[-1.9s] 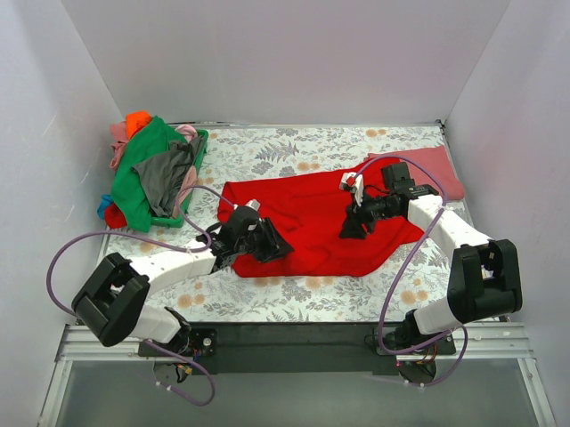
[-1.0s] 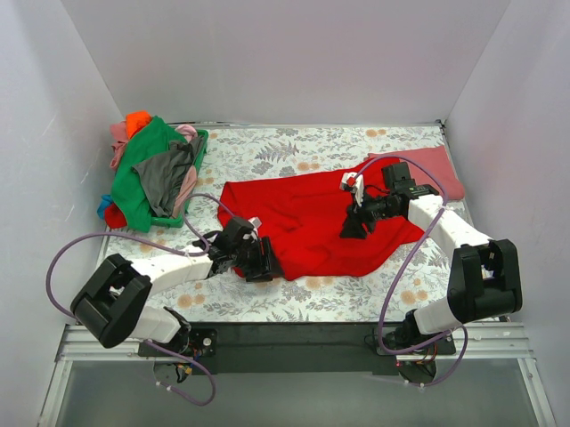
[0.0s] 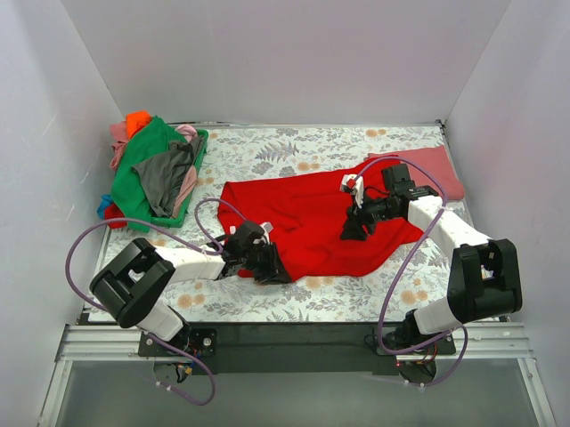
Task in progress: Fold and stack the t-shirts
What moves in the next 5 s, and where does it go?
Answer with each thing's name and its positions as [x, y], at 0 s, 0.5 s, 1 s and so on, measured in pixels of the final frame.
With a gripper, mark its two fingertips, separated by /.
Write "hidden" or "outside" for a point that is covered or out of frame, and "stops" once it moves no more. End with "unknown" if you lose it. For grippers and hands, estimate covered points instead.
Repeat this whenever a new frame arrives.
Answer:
robot's left gripper: [287, 281]/[291, 279] [291, 277]/[292, 277] [280, 286]/[282, 285] [277, 288]/[279, 288] [277, 289]/[278, 288] [276, 289]/[278, 288] [274, 290]/[275, 289] [270, 284]/[271, 284] [263, 271]/[265, 271] [264, 272]/[266, 272] [271, 296]/[272, 295]
robot's right gripper: [340, 237]/[343, 228] [341, 237]/[345, 227] [389, 226]/[398, 218] [415, 225]/[424, 223] [418, 226]/[428, 225] [422, 232]/[430, 231] [427, 236]/[427, 236] [433, 250]/[433, 250] [439, 249]/[439, 249] [437, 243]/[437, 243] [443, 243]/[443, 243]

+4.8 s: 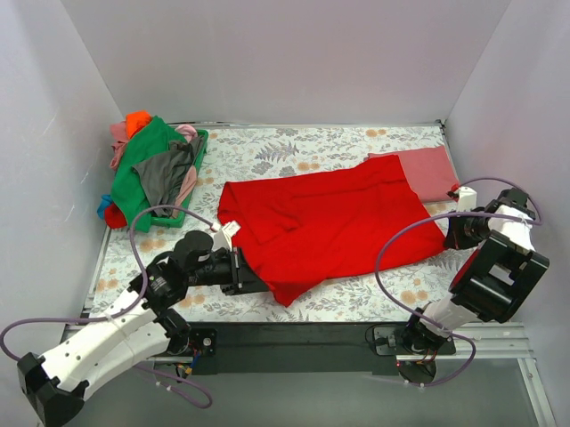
red t-shirt: [324, 225] [323, 228] [322, 229] [322, 230] [320, 228] [319, 225] [319, 222] [319, 220] [319, 217] [319, 214] [318, 211]
robot's left gripper: [268, 288]/[269, 287] [268, 314]/[269, 313] [281, 326]/[282, 325] [284, 324]/[286, 323] [280, 302]/[281, 300] [277, 280]/[279, 278] [273, 264]/[275, 262] [271, 235]/[272, 234] [265, 216]/[267, 215] [267, 199]/[268, 198] [258, 188]/[259, 187]
robot's right gripper: [444, 245]/[444, 245] [442, 241]/[442, 241] [440, 238]/[440, 238] [437, 235]/[437, 235] [437, 224]/[437, 224] [433, 213]/[433, 213] [428, 206]/[428, 206] [424, 203]/[424, 203] [425, 200]/[425, 200] [425, 201]/[425, 201] [418, 193]/[418, 193]

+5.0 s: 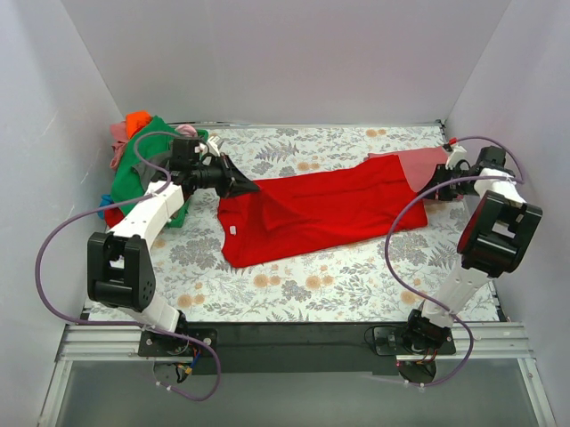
robot's left gripper: [258, 189]/[259, 187] [254, 184]/[255, 183] [255, 187]/[256, 185] [256, 182]/[257, 180] [258, 175]/[259, 173] [259, 176]/[260, 174] [259, 176]/[260, 174] [259, 176]/[260, 174] [255, 177]/[261, 166] [240, 184]/[251, 174] [224, 255]/[236, 244]
robot's right gripper: [419, 195]/[419, 195] [419, 185]/[419, 185] [417, 184]/[417, 184] [418, 186]/[418, 186] [423, 189]/[423, 189] [432, 195]/[432, 195] [432, 195]/[432, 195] [424, 189]/[424, 189] [422, 181]/[428, 181] [413, 185]/[420, 185] [399, 209]/[406, 207]

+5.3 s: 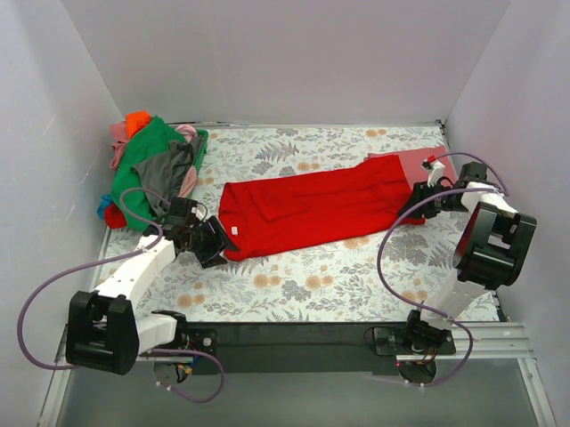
red t-shirt: [318, 209] [318, 209] [318, 209] [318, 209] [312, 211] [311, 212] stops
robot's left gripper: [226, 261]/[238, 250] [233, 264]/[243, 254] [234, 262]/[238, 258] [229, 258]/[231, 257] [219, 258]/[221, 256] stops
robot's right gripper: [398, 214]/[405, 212] [403, 214]/[411, 212] [403, 215]/[411, 214] [406, 216]/[414, 214] [414, 219]/[423, 218] [411, 227]/[418, 226] [418, 216]/[418, 216] [420, 207]/[420, 207] [415, 215]/[424, 215] [411, 216]/[413, 216] [412, 222]/[412, 222]

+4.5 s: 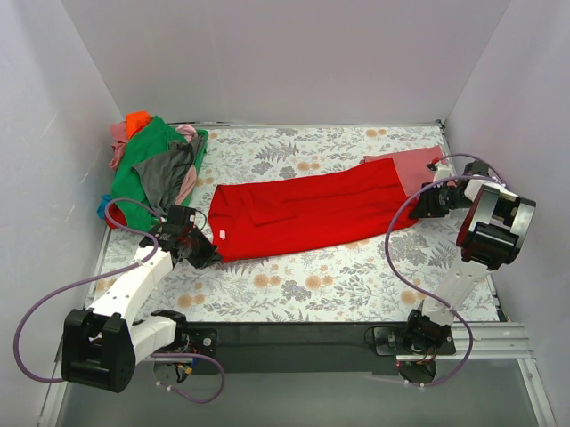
red t-shirt: [311, 212] [308, 215] [306, 218] [304, 221] stops
folded pink t-shirt: [411, 175] [410, 177] [408, 179] [406, 181] [407, 179] [410, 170] [412, 161] [412, 159] stops
robot's left gripper: [219, 259]/[221, 257] [216, 260]/[218, 258] [211, 266]/[213, 264] stops
robot's right gripper: [410, 216]/[414, 216] [411, 222]/[411, 222] [410, 234]/[410, 234] [410, 206]/[416, 204] [398, 181]/[401, 180] [404, 181]/[404, 181] [413, 162]/[413, 162] [409, 162]/[410, 161] [379, 175]/[387, 172] [378, 184]/[387, 178] [378, 208]/[385, 196]

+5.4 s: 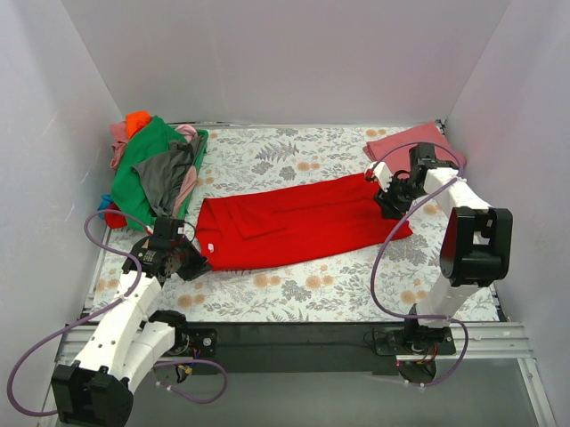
red t-shirt: [301, 223] [301, 223] [301, 223] [301, 223] [301, 223] [301, 223] [301, 223] [300, 225] [301, 228] [306, 232] [317, 237]
robot's left gripper: [209, 268]/[211, 266] [209, 268]/[211, 266] [209, 268]/[211, 266] [209, 268]/[211, 266] [209, 268]/[211, 266] [208, 268]/[210, 266] [209, 268]/[210, 266] [196, 264]/[214, 246] [203, 248]/[221, 232] [205, 242]/[223, 227] [204, 213]/[224, 202]
robot's right gripper: [383, 218]/[388, 206] [392, 212]/[397, 202] [393, 212]/[395, 209] [393, 211]/[393, 211] [391, 197]/[391, 197] [390, 196]/[393, 192] [393, 211]/[399, 207] [400, 223]/[407, 221] [401, 226]/[401, 226] [412, 247]/[412, 247] [416, 249]/[427, 241]

